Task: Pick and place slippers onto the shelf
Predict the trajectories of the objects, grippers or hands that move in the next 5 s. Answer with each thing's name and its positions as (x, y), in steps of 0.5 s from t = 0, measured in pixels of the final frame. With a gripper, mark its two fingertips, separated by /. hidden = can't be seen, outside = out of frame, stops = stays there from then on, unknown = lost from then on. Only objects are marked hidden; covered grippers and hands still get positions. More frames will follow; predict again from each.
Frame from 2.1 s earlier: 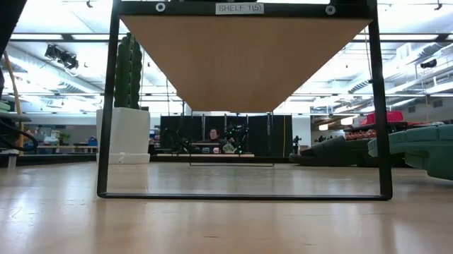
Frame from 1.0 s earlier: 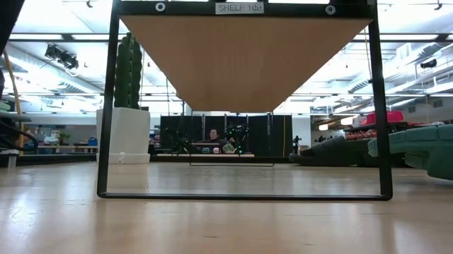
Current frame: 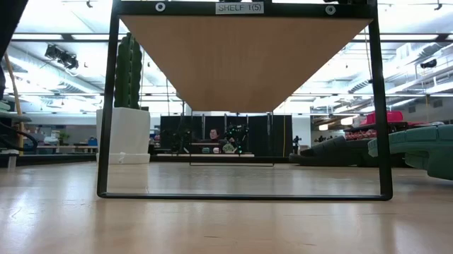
robot's left gripper: (255, 43)/(268, 34) (254, 52)/(260, 49) (259, 55)/(262, 52) (266, 74)/(267, 73) (265, 76)/(266, 75) (269, 73)/(271, 72) (265, 62)/(265, 62) (244, 40)/(244, 40) (247, 17)/(247, 17) (210, 8)/(210, 8) (175, 1)/(175, 1)
robot's right gripper: (327, 3)/(326, 7) (317, 4)/(317, 10) outside/(312, 5) stops

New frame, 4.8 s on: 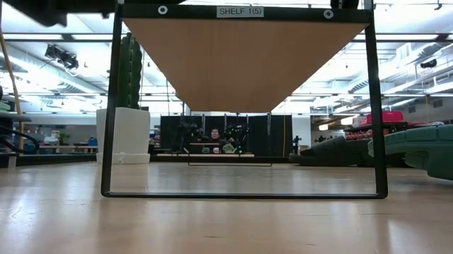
green slipper: (432, 150) (432, 150) (432, 150) (432, 150) (432, 150) (432, 150) (432, 150) (431, 152) (430, 156) (429, 158) (423, 154)
robot's left gripper: outside (164, 4)/(164, 3) (146, 6)/(146, 6) (144, 5)/(143, 4) (149, 3)/(148, 1) outside stops
robot's right gripper: outside/(310, 2) (331, 1)/(331, 8) (382, 26)/(382, 31) (443, 66)/(442, 69) outside outside outside outside outside outside outside

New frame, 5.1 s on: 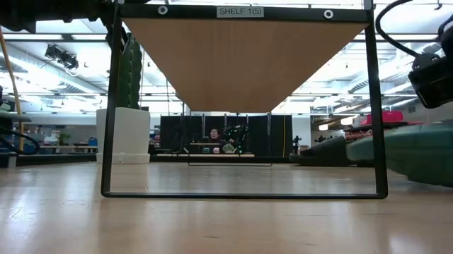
green slipper: (421, 153) (421, 126) (421, 80) (421, 34) (407, 25) (375, 8) (354, 6) (332, 3) (301, 4) (258, 17) (248, 21)
robot's right gripper: outside outside outside outside (407, 15)/(412, 29) (363, 6)/(369, 21) (329, 3)/(335, 17) outside/(306, 1) outside/(285, 9) (262, 16)/(265, 28) (253, 14)/(256, 27)

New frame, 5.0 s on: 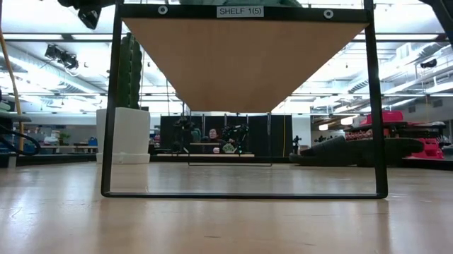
green slipper: (248, 21) (241, 24) (240, 26) (240, 30) (240, 35) (238, 40) (232, 51) (226, 61) (226, 63) stops
wooden shelf with black metal frame: (243, 98) (243, 98) (243, 98) (243, 98) (243, 98) (246, 98) (263, 98) (280, 97) stops
robot's right gripper: (253, 14)/(256, 27) (235, 6)/(237, 20) (248, 11)/(248, 25) (251, 18)/(250, 32) (251, 33)/(250, 45) (251, 37)/(249, 50) (247, 52)/(245, 63) (246, 53)/(243, 64) (244, 58)/(242, 69) (245, 59)/(243, 70) (247, 47)/(245, 58)

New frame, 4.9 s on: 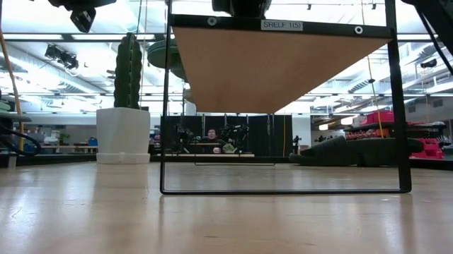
robot's left gripper: (114, 0)/outside outside outside outside outside (121, 6)/(121, 4) stops
robot's right gripper: (245, 51)/(243, 63) (267, 35)/(265, 48) (297, 26)/(295, 38) (364, 47)/(363, 57) (397, 81)/(394, 87) (410, 96)/(403, 100) (390, 103)/(388, 104) (391, 112)/(394, 112) (365, 96)/(376, 98) (364, 100)/(373, 102) (362, 114)/(372, 114)

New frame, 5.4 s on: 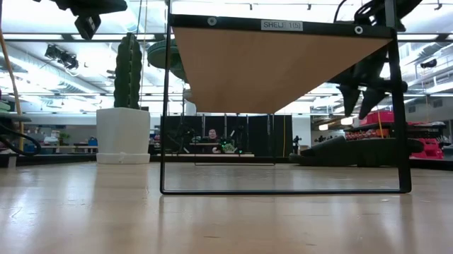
dark green slipper: (356, 152) (356, 152) (356, 152) (356, 152) (356, 152) (356, 152) (356, 152) (354, 149) (352, 140) (350, 131) (345, 119)
robot's right gripper: (351, 114)/(363, 115) (340, 121)/(355, 125) (337, 129)/(354, 135) (336, 128)/(352, 134) (326, 133)/(342, 140) (324, 139)/(340, 145) (328, 140)/(336, 144) (330, 138)/(332, 139) (328, 129)/(330, 129) (326, 115)/(328, 116) (324, 99)/(326, 101)

